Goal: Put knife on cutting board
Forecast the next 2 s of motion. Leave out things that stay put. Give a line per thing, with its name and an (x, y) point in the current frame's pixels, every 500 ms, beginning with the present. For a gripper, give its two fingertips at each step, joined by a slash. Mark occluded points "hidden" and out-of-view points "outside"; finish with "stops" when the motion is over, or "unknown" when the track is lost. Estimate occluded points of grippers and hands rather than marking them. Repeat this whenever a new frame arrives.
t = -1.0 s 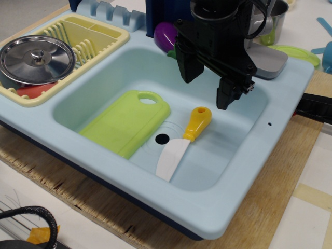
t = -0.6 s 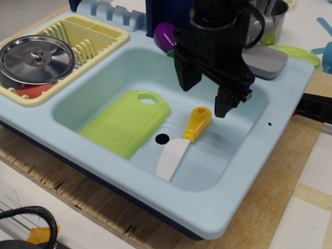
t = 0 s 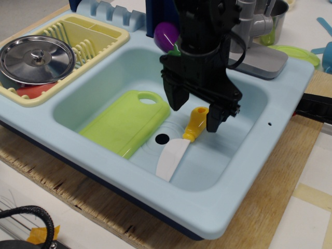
toy knife with yellow handle: (182, 144) (181, 145) (179, 145) (166, 137) (136, 119)
black robot gripper: (176, 109)/(212, 131) (180, 114)/(209, 130) (184, 118)/(206, 129) (174, 112)/(195, 125) (153, 96)/(172, 107)

